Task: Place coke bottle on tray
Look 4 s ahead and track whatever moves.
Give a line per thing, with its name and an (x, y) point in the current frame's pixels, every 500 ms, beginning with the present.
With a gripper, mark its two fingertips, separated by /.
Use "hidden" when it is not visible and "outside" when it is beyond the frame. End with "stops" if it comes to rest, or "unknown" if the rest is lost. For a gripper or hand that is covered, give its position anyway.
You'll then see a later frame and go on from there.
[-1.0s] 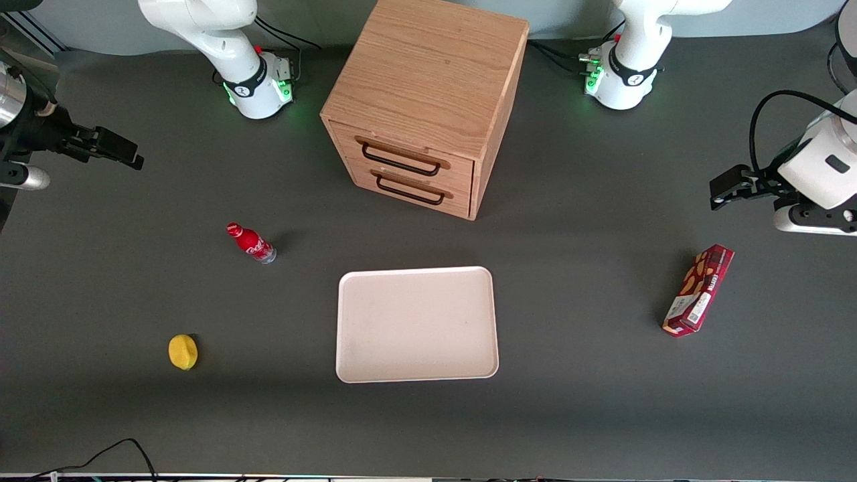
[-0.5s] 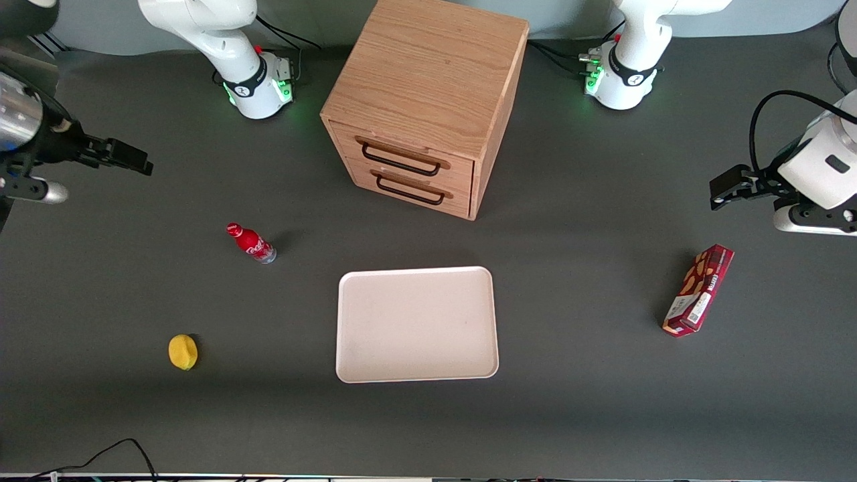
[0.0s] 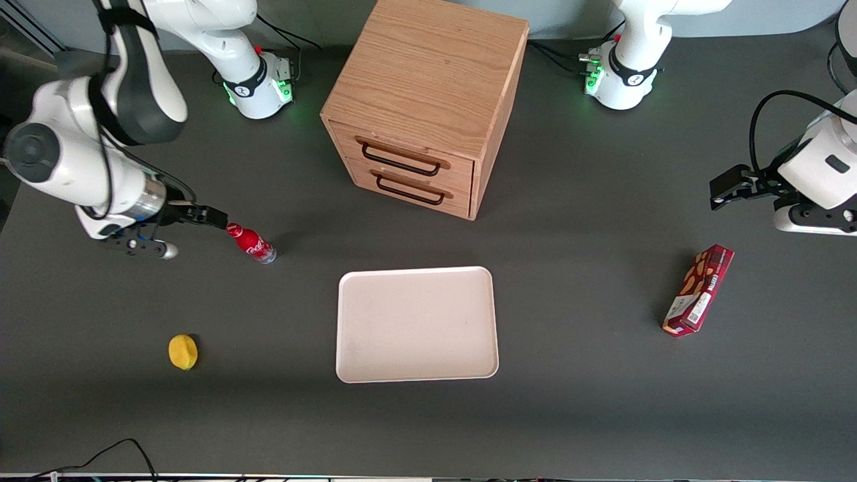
red coke bottle: (253, 244) (253, 244) (252, 242) (251, 247) (251, 261) (276, 290) (328, 334) (345, 350) (345, 351)
gripper: (186, 219)/(225, 225) (219, 235)/(253, 241) (234, 236)/(248, 238) (216, 226)/(229, 228) (169, 222)/(185, 224) (276, 295)/(289, 301) (322, 338)/(332, 346) (321, 338)/(341, 354) (202, 264)/(248, 280)

